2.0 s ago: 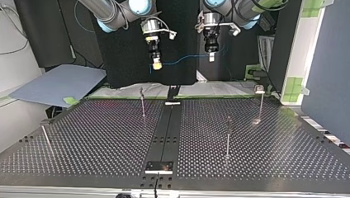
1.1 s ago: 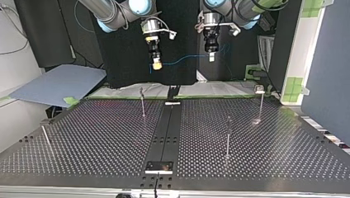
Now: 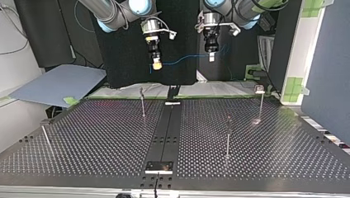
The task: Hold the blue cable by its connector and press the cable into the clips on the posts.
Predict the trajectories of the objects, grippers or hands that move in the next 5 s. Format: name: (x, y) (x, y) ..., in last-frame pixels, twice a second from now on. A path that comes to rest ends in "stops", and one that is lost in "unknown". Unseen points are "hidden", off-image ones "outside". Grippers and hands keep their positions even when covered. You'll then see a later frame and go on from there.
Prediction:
blue cable: (191, 56) (191, 56) (191, 56) (191, 56) (191, 56) (191, 56) (191, 56) (191, 56) (191, 56) (198, 56) (204, 56)
robot's left gripper: (212, 60) (212, 60) (212, 60) (212, 60) (212, 60) (212, 60) (212, 60) (212, 60) (212, 60) (220, 60) (231, 59)

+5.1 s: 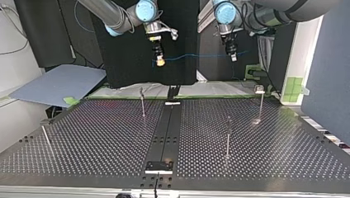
blue cable: (205, 56) (209, 55) (210, 58) (210, 60) (211, 64) (212, 72) (214, 80) (215, 87) (217, 94) (217, 99) (213, 107)
robot's left gripper: (234, 60) (240, 63) (238, 64) (237, 76) (239, 79) (238, 87) (238, 89) (240, 95) (245, 102) (243, 105) (238, 111)
robot's right gripper: (161, 61) (166, 64) (165, 75) (165, 81) (165, 81) (164, 83) (169, 88) (172, 94) (174, 103) (174, 111) (169, 120)

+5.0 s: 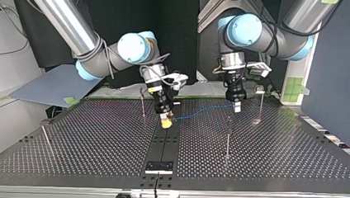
blue cable: (213, 107) (217, 107) (220, 112) (221, 116) (223, 117) (221, 117) (221, 124) (220, 125) stops
robot's left gripper: (238, 111) (239, 113) (241, 120) (244, 124) (247, 129) (245, 133) (247, 138) (247, 138) (248, 132) (249, 127) (242, 116)
robot's right gripper: (169, 120) (175, 119) (178, 123) (180, 125) (179, 127) (174, 131) (171, 135) (170, 135) (170, 134) (168, 132) (166, 132)

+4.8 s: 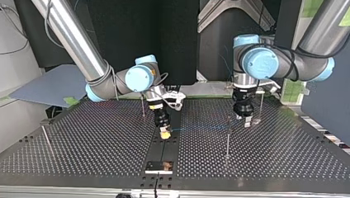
robot's left gripper: (244, 123) (240, 112) (230, 110) (227, 109) (227, 109) (226, 111) (214, 105) (209, 110) (208, 122) (210, 136) (210, 131)

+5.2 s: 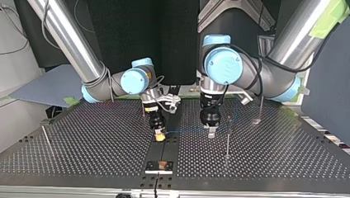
robot's left gripper: (209, 132) (209, 132) (209, 131) (208, 126) (212, 130) (213, 129) (213, 132) (212, 139) (214, 141) (213, 143) (207, 143)

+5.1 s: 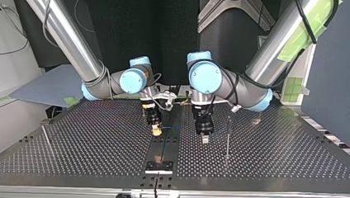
blue cable: (213, 127) (208, 121) (207, 117) (206, 115) (204, 113) (202, 111) (200, 109) (197, 101) (196, 96) stops
robot's left gripper: (205, 141) (198, 128) (186, 118) (182, 112) (176, 107) (169, 101) (166, 98) (161, 92) (160, 88) (158, 88) (157, 85)
robot's right gripper: (158, 128) (146, 120) (144, 116) (143, 108) (137, 106) (135, 98) (133, 89) (127, 85) (125, 83) (122, 84) (119, 86)

